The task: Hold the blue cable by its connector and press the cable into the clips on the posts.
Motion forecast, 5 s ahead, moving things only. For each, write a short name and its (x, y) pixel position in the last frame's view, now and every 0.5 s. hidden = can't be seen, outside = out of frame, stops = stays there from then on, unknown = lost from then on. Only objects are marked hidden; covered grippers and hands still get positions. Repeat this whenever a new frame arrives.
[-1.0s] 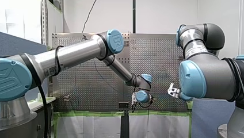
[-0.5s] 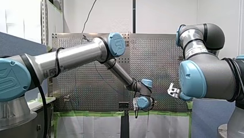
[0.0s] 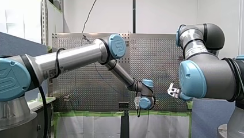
robot's left gripper: (153, 99) (152, 101) (153, 101) (153, 101) (152, 101) (154, 92) (151, 86) (146, 83) (143, 78) (138, 74) (134, 68)

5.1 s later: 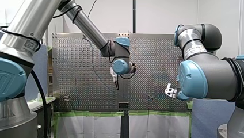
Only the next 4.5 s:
blue cable: (112, 87) (112, 87) (112, 87) (112, 85) (112, 83) (113, 82) stops
robot's left gripper: (133, 68) (129, 62) (124, 71) (117, 86) (110, 91) stops
robot's right gripper: (173, 94) (173, 94) (173, 95) (173, 89) (172, 81) (172, 76) (171, 74) stops

